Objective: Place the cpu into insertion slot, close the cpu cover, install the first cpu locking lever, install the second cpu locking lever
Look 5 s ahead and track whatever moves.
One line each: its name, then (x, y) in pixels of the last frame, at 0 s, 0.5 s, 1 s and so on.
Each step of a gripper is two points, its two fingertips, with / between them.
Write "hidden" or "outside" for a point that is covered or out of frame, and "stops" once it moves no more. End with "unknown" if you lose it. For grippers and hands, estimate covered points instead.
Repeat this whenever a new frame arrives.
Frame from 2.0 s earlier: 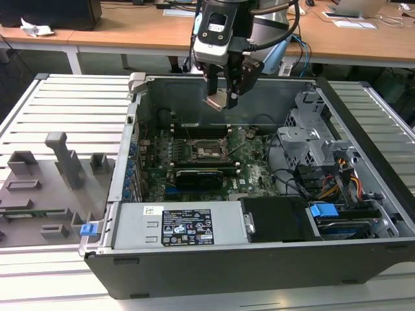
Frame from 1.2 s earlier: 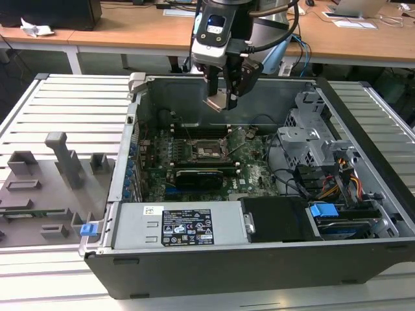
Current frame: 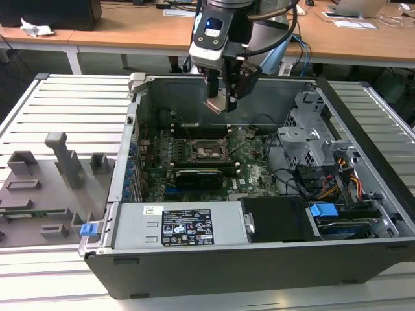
silver square CPU: (219, 102) (218, 104) (218, 105) (218, 106) (218, 107) (217, 108) (217, 110) (217, 110) stops
gripper: (229, 111)/(214, 100) (229, 112)/(214, 101) (228, 113)/(214, 102) (228, 114)/(214, 102) (228, 115)/(214, 103) (227, 117)/(214, 105) (227, 118)/(214, 105) (226, 119)/(214, 106) stops

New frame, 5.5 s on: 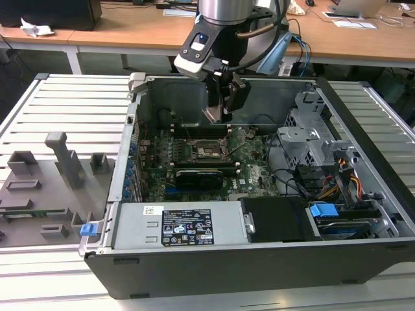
silver square CPU: (215, 113) (215, 114) (215, 115) (214, 115) (214, 116) (213, 118) (212, 119) (212, 120) (211, 121) stops
gripper: (224, 122)/(214, 109) (224, 122)/(214, 109) (223, 123)/(214, 110) (223, 123)/(213, 110) (222, 125)/(213, 111) (221, 126)/(213, 113) (220, 128)/(213, 114) (219, 129)/(213, 115) (218, 130)/(213, 116) (217, 131)/(213, 117) (216, 132)/(213, 118)

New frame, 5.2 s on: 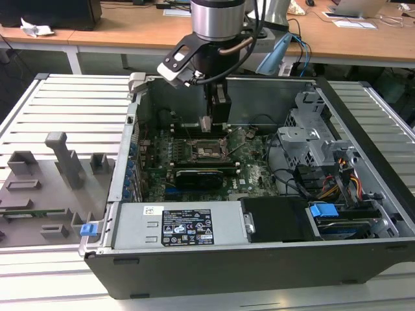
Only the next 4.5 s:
silver square CPU: (209, 124) (209, 126) (209, 128) (208, 132) (208, 134) (208, 134) (208, 135) (208, 136) (208, 137) (208, 140)
gripper: (216, 133)/(213, 119) (215, 134)/(213, 120) (215, 137)/(213, 123) (215, 141)/(212, 127) (214, 143)/(212, 129) (214, 143)/(211, 129) (214, 144)/(211, 130) (214, 144)/(211, 130) (214, 146)/(211, 132) (213, 149)/(211, 135)

